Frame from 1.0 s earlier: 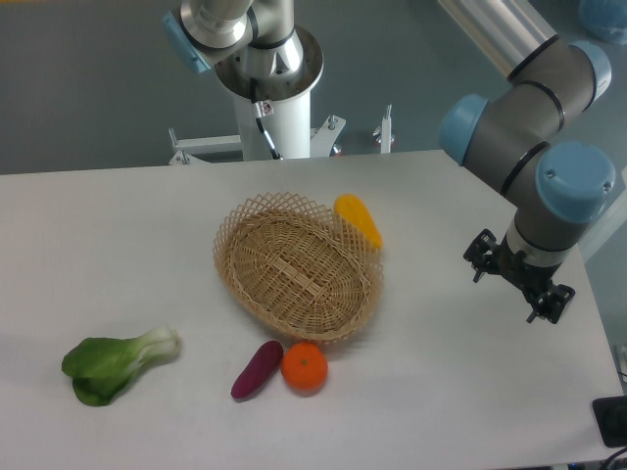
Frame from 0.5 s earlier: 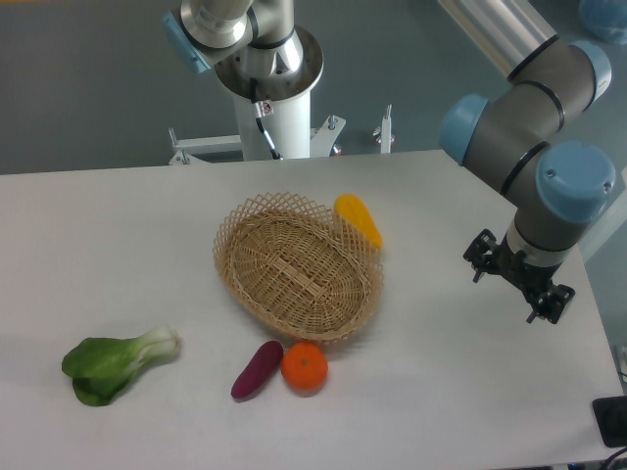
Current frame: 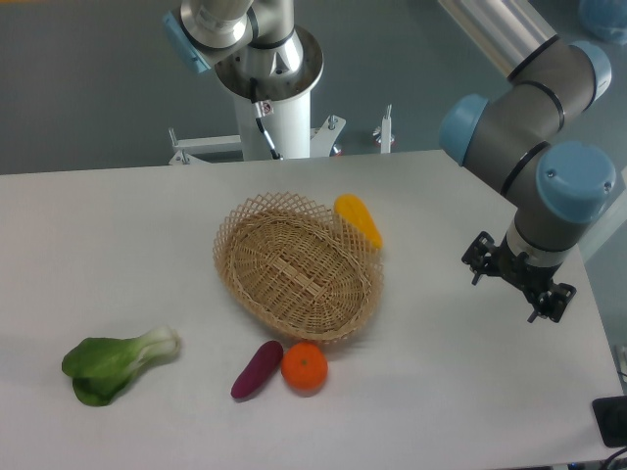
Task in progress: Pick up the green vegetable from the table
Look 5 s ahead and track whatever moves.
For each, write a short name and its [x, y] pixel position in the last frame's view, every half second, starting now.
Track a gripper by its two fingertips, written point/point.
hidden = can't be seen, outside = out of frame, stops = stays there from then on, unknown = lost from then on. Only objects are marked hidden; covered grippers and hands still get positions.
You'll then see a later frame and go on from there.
green bok choy: [115, 365] [115, 365] [115, 365] [115, 365] [115, 365] [115, 365] [115, 365] [115, 365] [115, 365] [116, 375] [128, 380]
gripper: [529, 315]/[478, 282] [510, 316]/[456, 286] [428, 332]/[374, 305] [319, 358]/[271, 324] [226, 356]/[188, 318] [171, 357]/[136, 318] [165, 358]/[132, 319] [168, 360]/[135, 322] [169, 364]/[138, 330] [159, 361]/[142, 343] [158, 361]/[142, 344]

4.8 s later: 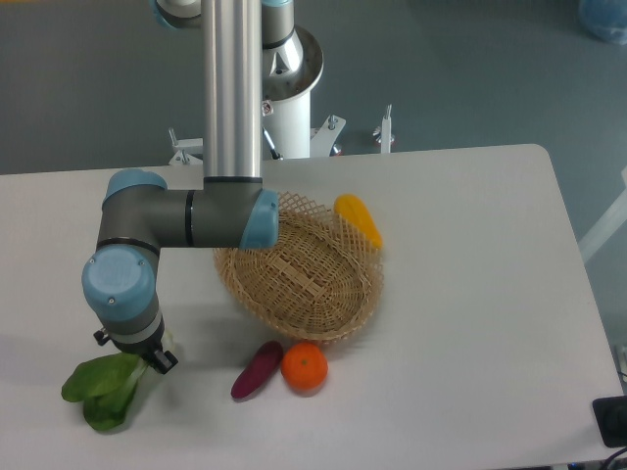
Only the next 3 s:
green bok choy: [116, 380] [153, 379] [236, 359] [345, 348] [425, 340] [455, 337] [472, 336]
gripper: [156, 361]/[140, 344] [192, 359]/[174, 342] [279, 338]/[259, 321] [386, 323]/[365, 309] [461, 317]/[438, 303] [502, 312]/[479, 296] [511, 316]/[488, 300]

